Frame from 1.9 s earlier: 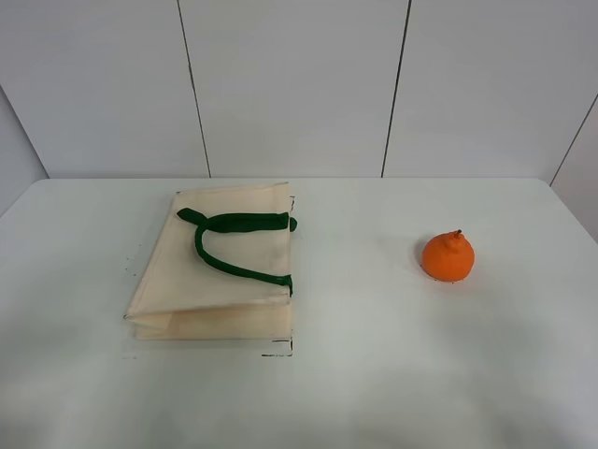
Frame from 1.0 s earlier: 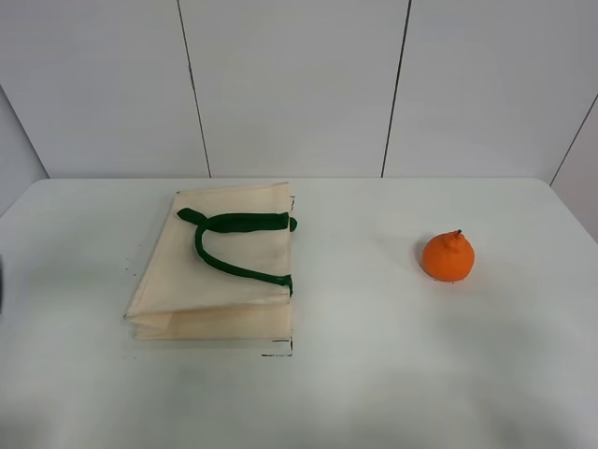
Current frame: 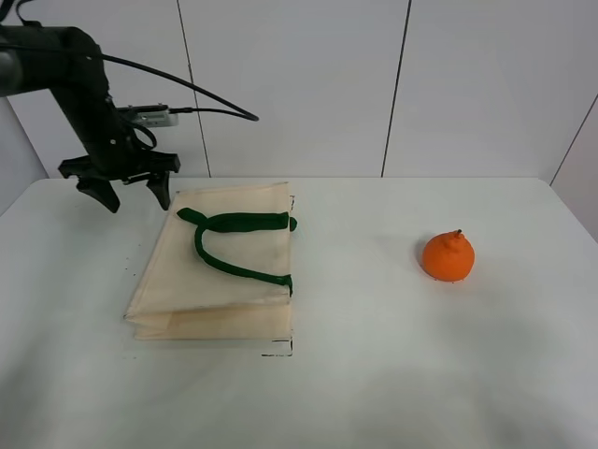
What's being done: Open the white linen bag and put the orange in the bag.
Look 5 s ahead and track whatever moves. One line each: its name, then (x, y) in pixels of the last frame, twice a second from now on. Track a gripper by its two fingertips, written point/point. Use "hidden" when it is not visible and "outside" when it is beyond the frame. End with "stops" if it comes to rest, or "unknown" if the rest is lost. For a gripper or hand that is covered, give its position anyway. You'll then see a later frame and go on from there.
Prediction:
white linen bag with green handles: (219, 264) (219, 264) (219, 264) (215, 263) (210, 256) (206, 237) (206, 233) (206, 233) (205, 232) (205, 228) (209, 229)
orange: (448, 256) (448, 256) (448, 256) (448, 256) (448, 256) (448, 256) (448, 256) (448, 256) (445, 242) (429, 182) (303, 121)
left gripper: (115, 212)/(166, 210) (158, 242)/(207, 240) (190, 259)/(214, 257) (191, 232)/(199, 231) (177, 152)/(185, 153) (162, 77)/(170, 80) (158, 69)/(166, 72) (158, 69)/(166, 72) (157, 67)/(165, 70) (151, 58)/(160, 61) (151, 58)/(160, 61)
right gripper: outside outside outside outside outside outside (481, 214)/(553, 214) (421, 244)/(476, 241) (423, 251)/(470, 247) (422, 188)/(445, 180) (294, 130)/(319, 120)

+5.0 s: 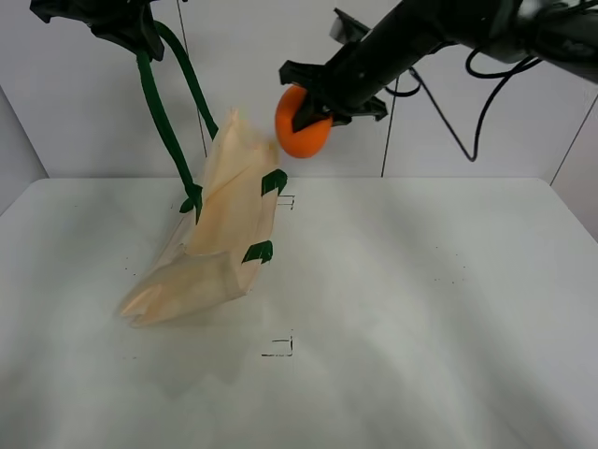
white linen bag with green handles: (209, 229) (209, 229) (210, 230) (213, 231) (215, 232) (216, 232) (216, 232) (216, 232) (217, 233) (218, 246) (220, 255)
orange: (303, 121) (236, 186) (235, 222) (222, 235) (208, 248) (205, 252) (205, 252) (205, 252) (205, 252) hidden hidden
left gripper: (151, 58)/(160, 61) (151, 58)/(160, 61) (151, 58)/(160, 61) (151, 58)/(160, 61) (151, 58)/(160, 61) (151, 58)/(160, 61) (151, 58)/(160, 61) (151, 58)/(160, 61) (152, 61)/(160, 64) (189, 129)/(198, 131) (190, 182)/(222, 182)
right gripper: (294, 130)/(319, 120) (229, 193)/(255, 185) (209, 213)/(261, 215) (306, 199)/(360, 199) (404, 186)/(459, 183) (445, 184)/(505, 183) (510, 249)/(577, 250) outside outside outside outside

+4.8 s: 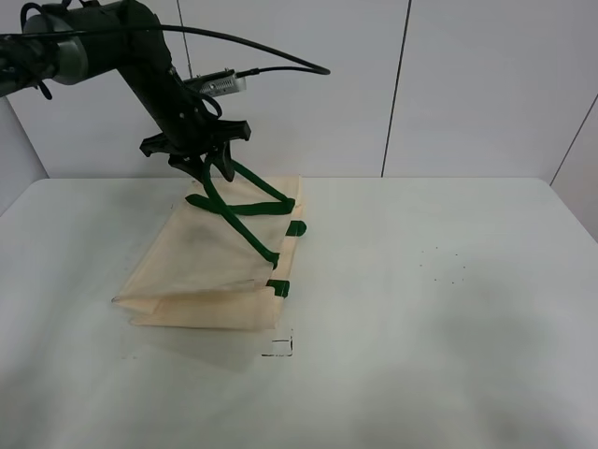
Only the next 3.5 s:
left gripper: (205, 183)/(231, 181) (159, 181)/(203, 184) (99, 188)/(146, 184) (53, 214)/(108, 209) (7, 299)/(34, 292) outside outside outside

